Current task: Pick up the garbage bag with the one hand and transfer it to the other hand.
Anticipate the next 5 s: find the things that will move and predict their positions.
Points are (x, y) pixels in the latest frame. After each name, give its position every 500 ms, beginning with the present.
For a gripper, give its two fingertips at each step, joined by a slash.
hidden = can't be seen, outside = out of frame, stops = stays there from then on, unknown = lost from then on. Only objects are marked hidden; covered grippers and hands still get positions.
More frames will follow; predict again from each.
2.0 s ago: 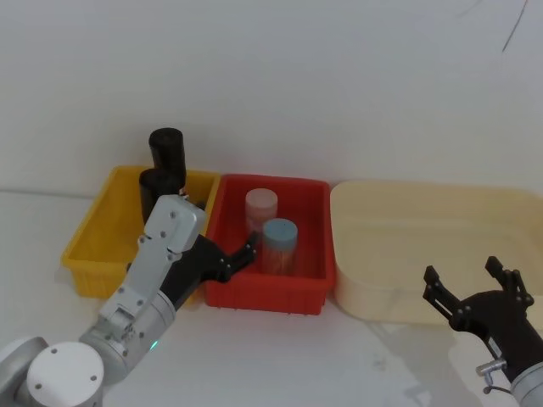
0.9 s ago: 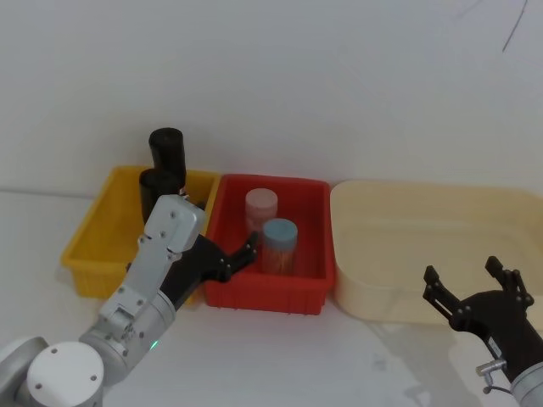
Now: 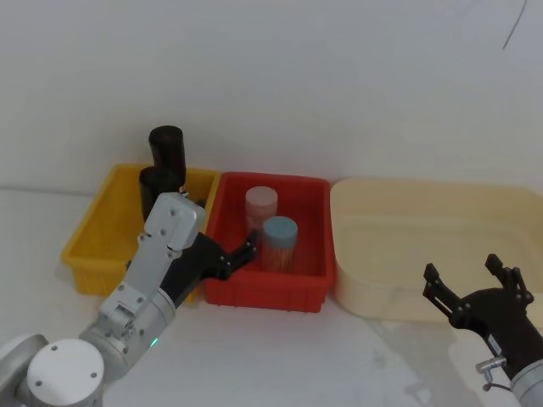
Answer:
left gripper: (254, 234)/(200, 203) (260, 216)/(205, 187) (229, 194)/(176, 167) (176, 200)/(122, 172) (149, 210)/(96, 183) (150, 213)/(98, 184) (167, 206)/(121, 179) (176, 205)/(131, 178) (174, 205)/(136, 179) (173, 205)/(141, 181) (172, 204)/(146, 182)
right gripper: (430, 269)/(492, 259) (406, 253)/(464, 242) (338, 224)/(390, 206) (281, 205)/(330, 184) (257, 202)/(306, 183) (251, 203)/(299, 186) (253, 206)/(300, 189) (253, 209)/(300, 192) (251, 215)/(297, 198) (250, 220)/(295, 204) (249, 226)/(293, 209)

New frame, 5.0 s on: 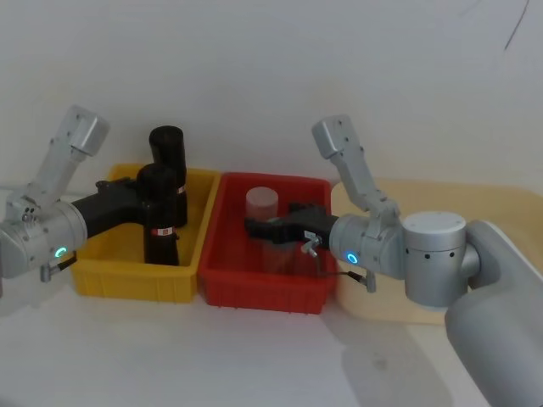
black garbage bag roll: (159, 215) (159, 215) (159, 215) (159, 212) (159, 210) (159, 208) (178, 172) (201, 127) (241, 104) (292, 100) (323, 101)
toothpick jar with blue lid: (279, 247) (279, 247) (279, 247) (278, 244) (277, 243) (276, 242) (294, 209) (317, 169) (369, 154) (430, 170) (440, 221)
left gripper: (172, 204)/(146, 182) (172, 204)/(146, 182) (172, 203)/(146, 181) (172, 201)/(146, 179) (173, 198)/(146, 176) (173, 195)/(147, 173) (191, 158)/(165, 136) (213, 113)/(188, 90) (253, 90)/(227, 66) (304, 85)/(279, 62) (335, 85)/(311, 62)
right gripper: (249, 226)/(293, 209) (255, 227)/(297, 210) (257, 235)/(300, 217) (261, 233)/(292, 218) (262, 232)/(290, 218) (261, 231)/(289, 218) (282, 195)/(312, 184) (309, 150)/(339, 142) (363, 134)/(396, 129) (424, 151)/(459, 148) (454, 164)/(495, 163)

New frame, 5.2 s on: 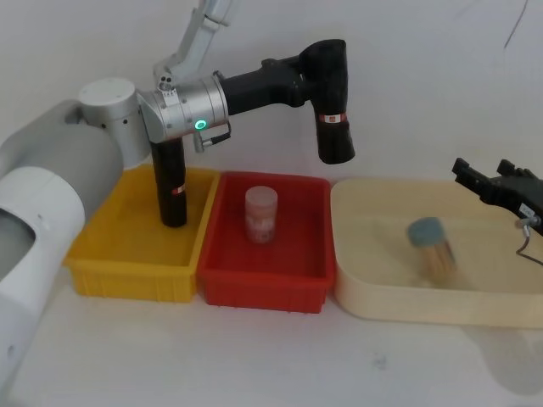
toothpick jar with blue lid: (433, 249) (402, 248) stops
right gripper: (460, 165)/(505, 165) (451, 166)/(501, 165) (408, 157)/(460, 148) (347, 158)/(398, 130) (319, 146)/(372, 121) (318, 133)/(372, 109) (314, 128)/(369, 105) (307, 126)/(362, 103) (303, 125)/(355, 106) (308, 121)/(349, 110) (310, 121)/(345, 113)

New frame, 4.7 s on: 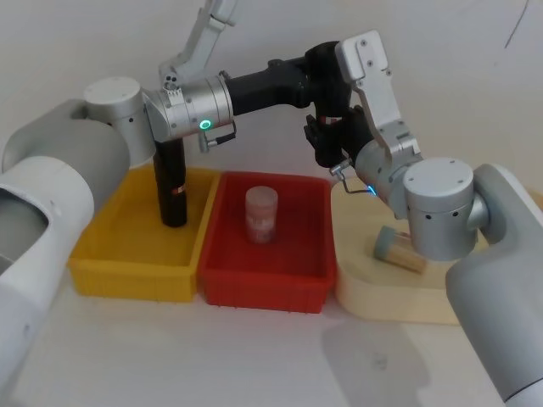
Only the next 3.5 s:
black garbage bag roll: (330, 104) (328, 107) (341, 99) (392, 95) (462, 112) (494, 159) (505, 220) (514, 269)
right gripper: (311, 120)/(346, 113) (310, 121)/(344, 114) (322, 113)/(357, 106) (372, 109)/(408, 103) (439, 122)/(476, 118) (466, 136)/(510, 129) (471, 143)/(525, 130) (474, 148)/(537, 131)

